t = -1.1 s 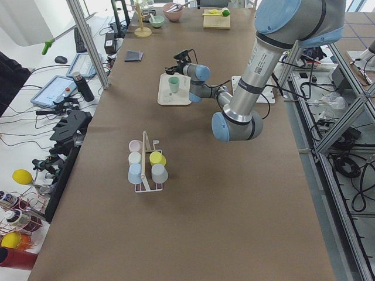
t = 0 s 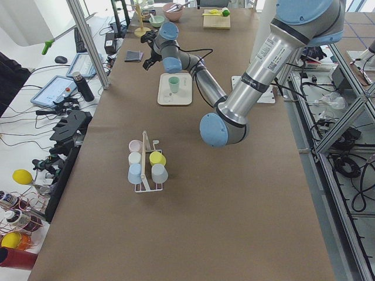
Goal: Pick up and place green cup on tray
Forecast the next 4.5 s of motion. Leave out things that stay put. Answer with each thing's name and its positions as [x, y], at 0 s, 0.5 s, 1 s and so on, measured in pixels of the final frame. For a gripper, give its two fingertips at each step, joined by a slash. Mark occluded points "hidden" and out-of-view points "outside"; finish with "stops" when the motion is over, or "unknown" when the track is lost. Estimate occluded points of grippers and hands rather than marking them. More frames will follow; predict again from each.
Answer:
robot's left gripper: [147, 70]/[158, 62] [153, 94]/[162, 83] [142, 124]/[150, 111] [134, 161]/[143, 144] [149, 194]/[159, 175] [162, 211]/[171, 190] [164, 214]/[172, 193] stops

